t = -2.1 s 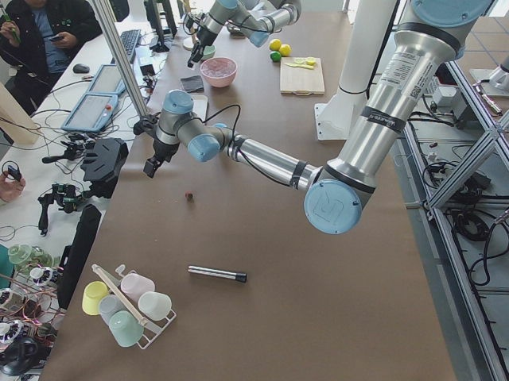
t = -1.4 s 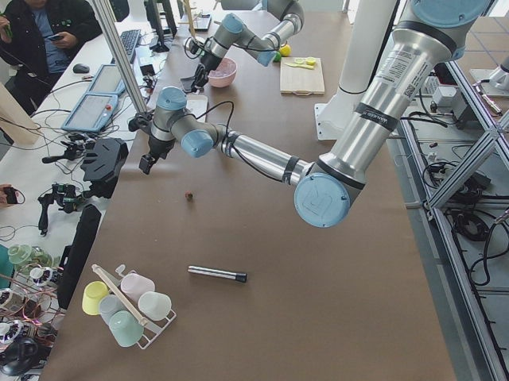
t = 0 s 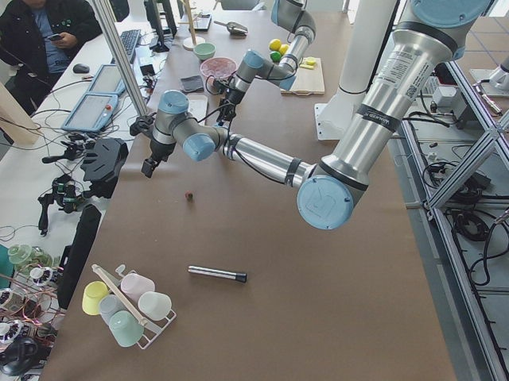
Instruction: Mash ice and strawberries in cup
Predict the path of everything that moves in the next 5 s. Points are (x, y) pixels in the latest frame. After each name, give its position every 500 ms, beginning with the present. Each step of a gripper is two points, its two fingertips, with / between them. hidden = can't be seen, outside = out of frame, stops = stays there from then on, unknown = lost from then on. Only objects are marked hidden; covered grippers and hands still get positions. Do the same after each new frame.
robot's left gripper: (148, 176)/(163, 161) (149, 176)/(163, 162) (149, 177)/(163, 163) (149, 174)/(163, 159) (150, 172)/(162, 155) (155, 174)/(166, 157) (166, 182)/(178, 167) (174, 192)/(189, 178) (181, 198)/(197, 185) stops
robot's right gripper: (218, 123)/(216, 120) (217, 125)/(215, 122) (215, 124)/(209, 114) (202, 102)/(195, 92) (195, 66)/(190, 59) (197, 28)/(194, 23) (200, 12)/(198, 6) (208, 8)/(205, 2) (212, 7)/(209, 0) stops

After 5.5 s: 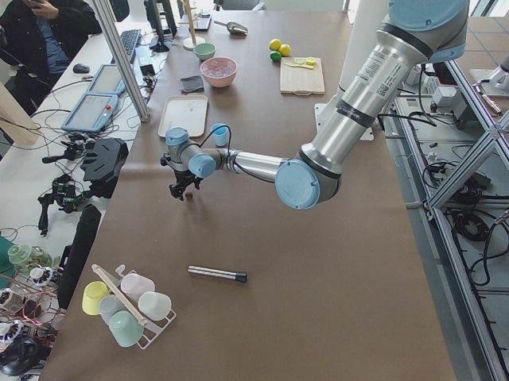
red strawberry: (189, 195) (189, 195) (186, 186) (178, 161) (182, 135) (193, 124) hidden hidden hidden hidden hidden
robot's left gripper: (182, 199)/(197, 189) (185, 198)/(195, 191) (185, 194)/(191, 190) (176, 164)/(181, 159) (176, 128)/(181, 124) (189, 121)/(194, 117) (204, 122)/(208, 118) (213, 128)/(217, 124) (214, 130)/(219, 125) (207, 130)/(220, 118) (186, 135)/(199, 120)

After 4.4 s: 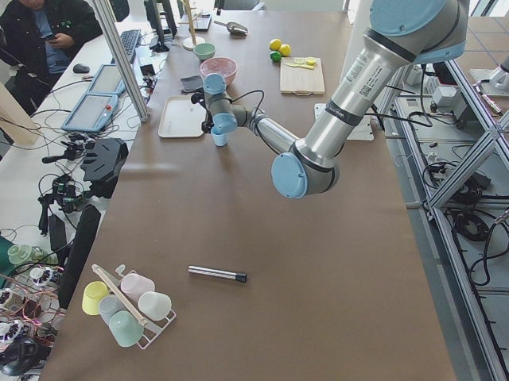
robot's left gripper: (209, 131)/(221, 120) (192, 131)/(205, 117) (172, 157)/(182, 139) (164, 199)/(169, 178) (179, 248)/(180, 224) (193, 279)/(194, 254) (201, 275)/(205, 252) (204, 276)/(209, 254) (198, 276)/(203, 255) (192, 276)/(197, 256) (191, 276)/(195, 257)
robot's right gripper: (215, 11)/(212, 4) (215, 11)/(212, 4) (215, 10)/(212, 3) (212, 7)/(209, 0) (214, 3)/outside outside stops

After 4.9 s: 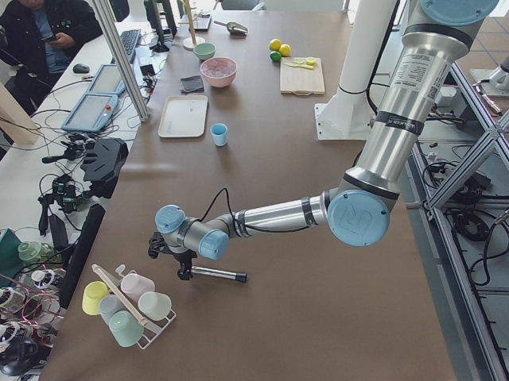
steel muddler with black tip: (217, 274) (217, 274) (214, 270) (207, 260) (197, 235) (183, 191) (170, 146) hidden hidden hidden hidden
robot's left gripper: (191, 276)/(195, 257) (190, 274)/(194, 259) (191, 270)/(193, 262) (186, 262)/(188, 256) (168, 239)/(170, 233) (146, 182)/(150, 177) (138, 127)/(143, 122) (151, 99)/(156, 94) (170, 88)/(175, 83) (187, 84)/(192, 79) (188, 94)/(192, 90)

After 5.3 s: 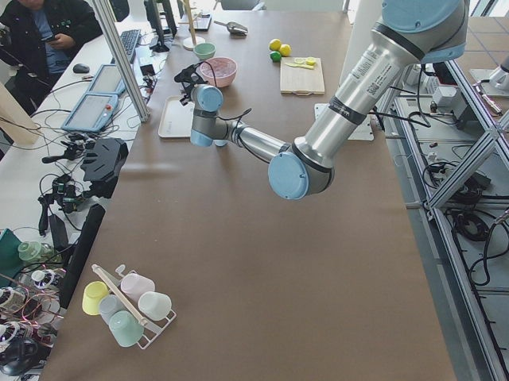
robot's left gripper: (187, 92)/(192, 89) (183, 79)/(188, 75) (185, 75)/(191, 72) (188, 73)/(193, 69) (192, 80)/(197, 76) (191, 85)/(196, 81) (194, 88)/(198, 85) (193, 94)/(197, 90) (193, 97)/(198, 94) (194, 100)/(198, 97) (193, 96)/(197, 92)

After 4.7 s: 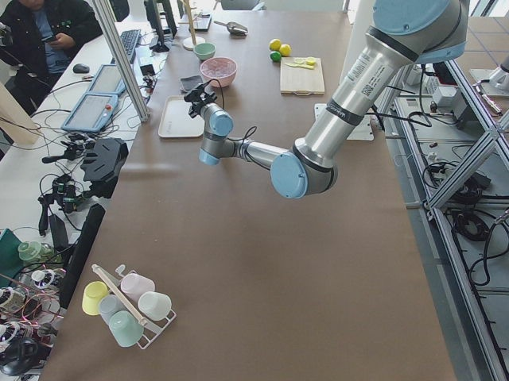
robot's left gripper: (194, 100)/(198, 97) (191, 93)/(196, 89) (189, 90)/(194, 87) (192, 97)/(197, 94) (193, 101)/(198, 97) (195, 99)/(199, 95) (182, 83)/(187, 78) (154, 95)/(158, 90) (150, 146)/(154, 139) (166, 202)/(168, 195) (179, 244)/(181, 237)

